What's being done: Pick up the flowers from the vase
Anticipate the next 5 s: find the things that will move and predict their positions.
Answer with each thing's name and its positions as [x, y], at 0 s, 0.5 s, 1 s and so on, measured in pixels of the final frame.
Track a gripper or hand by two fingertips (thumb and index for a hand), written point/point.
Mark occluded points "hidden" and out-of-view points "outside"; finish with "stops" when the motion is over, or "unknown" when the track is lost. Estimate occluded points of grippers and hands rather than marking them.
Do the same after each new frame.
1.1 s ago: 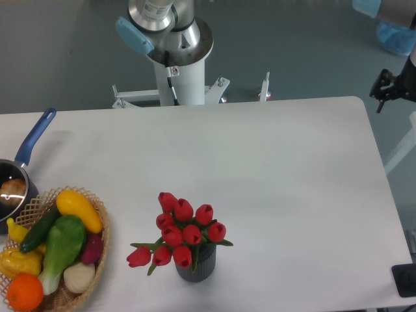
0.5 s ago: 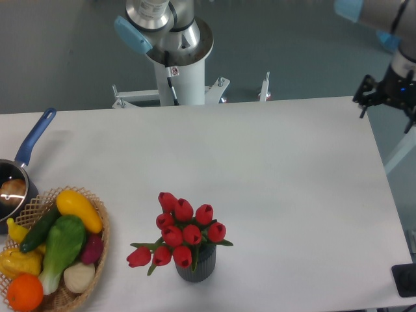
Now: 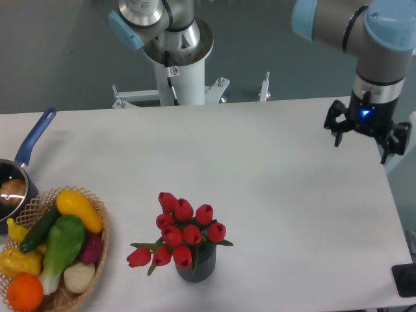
red tulip bouquet: [182, 234] [182, 234] [182, 234] [182, 234] [182, 234] [182, 234] [181, 234] [181, 234] [185, 228] [187, 213] [204, 190]
gripper: [380, 160]/[338, 145] [350, 171]/[309, 156] [276, 185]/[239, 164] [237, 216]/[202, 190] [232, 219]/[197, 192] [235, 236]/[200, 208] [221, 250]/[188, 222] [191, 239]/[188, 236] [195, 227]/[195, 227] [192, 213]/[192, 213] [190, 195]/[190, 195]

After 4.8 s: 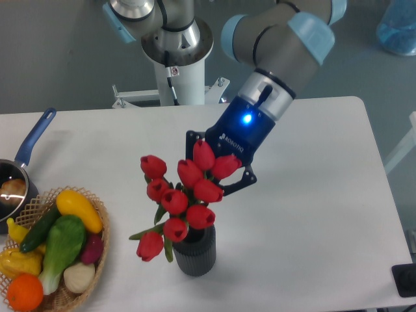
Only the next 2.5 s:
red tulip bouquet: [187, 199] [239, 172] [291, 146] [345, 163] [371, 161] [366, 143]
dark ribbed cylindrical vase: [194, 244] [194, 244] [194, 244] [186, 236] [142, 235] [142, 235]
human hand: outside outside [170, 273]/[227, 259] [166, 255]/[211, 241] [127, 259]/[176, 235] outside
gripper: [188, 202]/[188, 202] [196, 172]/[196, 172] [266, 143]/[266, 143] [340, 168]/[340, 168] [380, 154]/[380, 154] [381, 129]/[381, 129]

